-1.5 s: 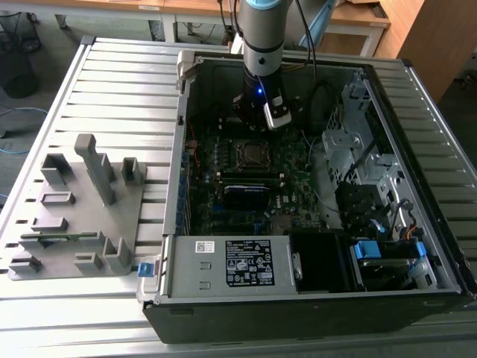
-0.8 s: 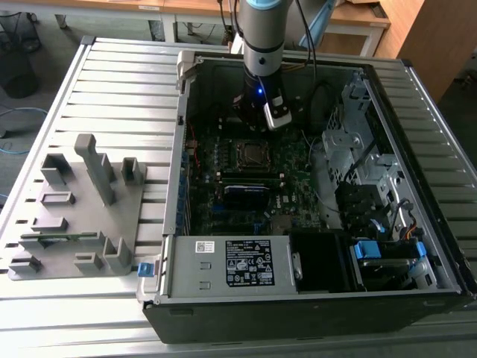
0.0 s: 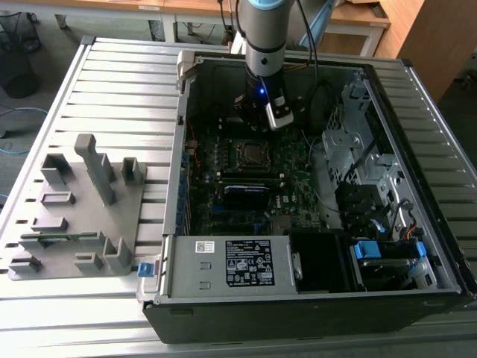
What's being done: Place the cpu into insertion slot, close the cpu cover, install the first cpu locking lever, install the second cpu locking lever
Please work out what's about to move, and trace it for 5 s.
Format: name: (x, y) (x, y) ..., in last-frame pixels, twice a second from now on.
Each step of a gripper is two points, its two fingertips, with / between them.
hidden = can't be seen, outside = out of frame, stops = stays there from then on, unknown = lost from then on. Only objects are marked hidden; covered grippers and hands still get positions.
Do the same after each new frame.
black robot gripper: (257, 139)/(261, 138) (257, 139)/(261, 138) (258, 140)/(261, 139) (258, 140)/(262, 139) (258, 140)/(262, 139) (258, 138)/(262, 137) (259, 133)/(262, 132) (259, 131)/(263, 130) (259, 129)/(263, 129) stops

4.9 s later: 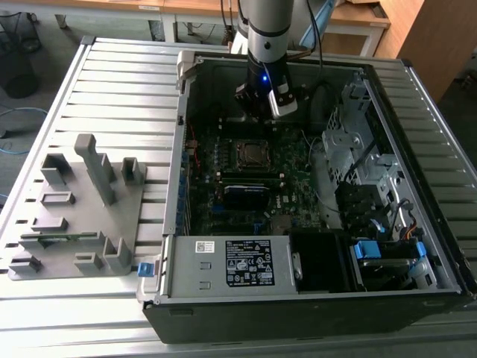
black robot gripper: (259, 127)/(263, 126) (258, 128)/(262, 127) (257, 128)/(260, 128) (255, 129)/(259, 129) (254, 130)/(258, 129) (253, 132)/(257, 131) (253, 134)/(257, 134) (253, 137)/(257, 136) (253, 139)/(256, 139) stops

